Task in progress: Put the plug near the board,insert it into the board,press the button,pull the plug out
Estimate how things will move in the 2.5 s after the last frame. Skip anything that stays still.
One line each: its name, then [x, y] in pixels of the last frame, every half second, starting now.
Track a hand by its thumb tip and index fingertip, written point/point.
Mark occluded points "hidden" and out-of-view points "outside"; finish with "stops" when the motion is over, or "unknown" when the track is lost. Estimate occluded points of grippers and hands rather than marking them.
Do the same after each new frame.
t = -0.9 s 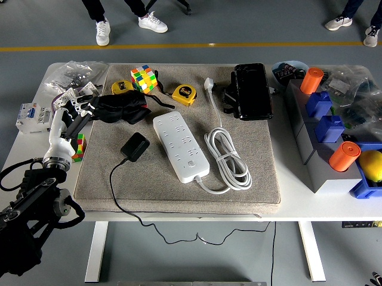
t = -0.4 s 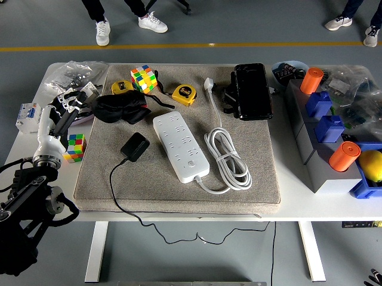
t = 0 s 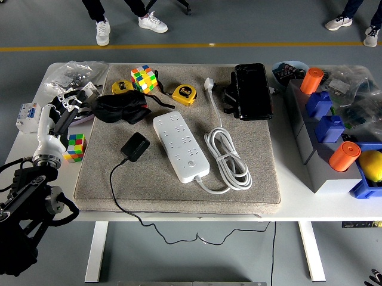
left robot hand: [82, 92]/[76, 92] [80, 91]/[75, 91] [78, 88]/[73, 88] [73, 89]/[68, 89] [73, 95]/[68, 95] [76, 95]/[70, 95]

